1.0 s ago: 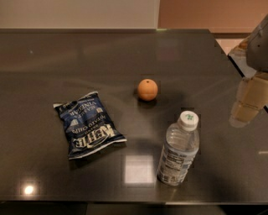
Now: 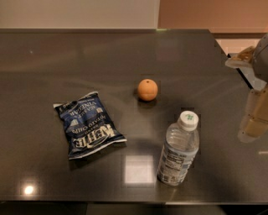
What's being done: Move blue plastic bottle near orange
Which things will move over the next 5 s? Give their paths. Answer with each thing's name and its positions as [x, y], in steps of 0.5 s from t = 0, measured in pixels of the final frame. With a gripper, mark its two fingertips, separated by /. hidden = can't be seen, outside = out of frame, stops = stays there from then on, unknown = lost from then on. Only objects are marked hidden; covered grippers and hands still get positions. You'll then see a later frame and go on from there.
clear plastic water bottle: [178, 150] [178, 150] [178, 150] [178, 150] [178, 150] [178, 150] [177, 144] [176, 120] [178, 89] [180, 76] [181, 71]
robot gripper: [226, 63]/[243, 140] [216, 79]/[242, 163] [205, 93]/[231, 181] [194, 103]/[218, 194] [183, 107]/[204, 198] [175, 117]/[189, 185] [174, 128]/[175, 158] [173, 105]/[173, 132] [175, 76]/[173, 100] [177, 62]/[174, 85] [178, 58]/[175, 79]

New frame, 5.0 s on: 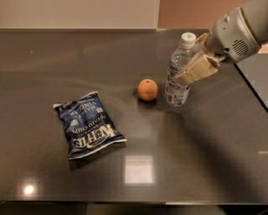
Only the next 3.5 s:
clear plastic water bottle: [181, 71] [182, 75] [179, 77] [175, 79] [172, 81] [171, 82] [170, 84] [170, 85]
robot gripper: [178, 58]/[175, 79] [179, 62]/[175, 81] [177, 64]/[173, 83] [173, 66]/[169, 84] [170, 68]/[165, 85] [168, 67]/[168, 91] [167, 66]/[170, 97] [167, 66]/[172, 101]

